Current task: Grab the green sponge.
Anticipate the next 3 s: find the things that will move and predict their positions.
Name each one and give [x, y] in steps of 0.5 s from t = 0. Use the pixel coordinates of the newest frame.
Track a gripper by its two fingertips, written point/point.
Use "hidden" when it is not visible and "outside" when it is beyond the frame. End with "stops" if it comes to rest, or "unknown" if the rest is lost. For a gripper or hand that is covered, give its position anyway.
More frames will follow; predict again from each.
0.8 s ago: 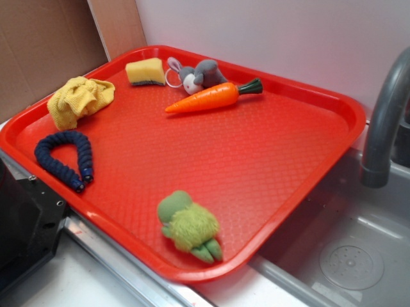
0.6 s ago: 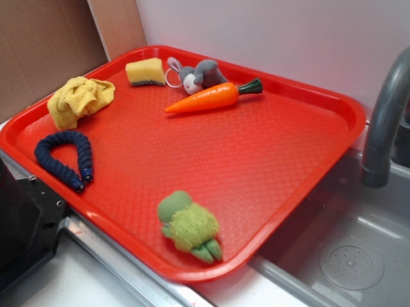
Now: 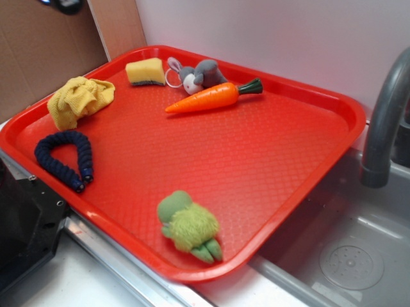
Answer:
robot's right gripper: [68, 16]/[85, 24] [80, 19]/[97, 29] [106, 46]/[119, 59] [130, 62]/[138, 79] [145, 81]/[150, 95] [120, 54]/[126, 62] outside

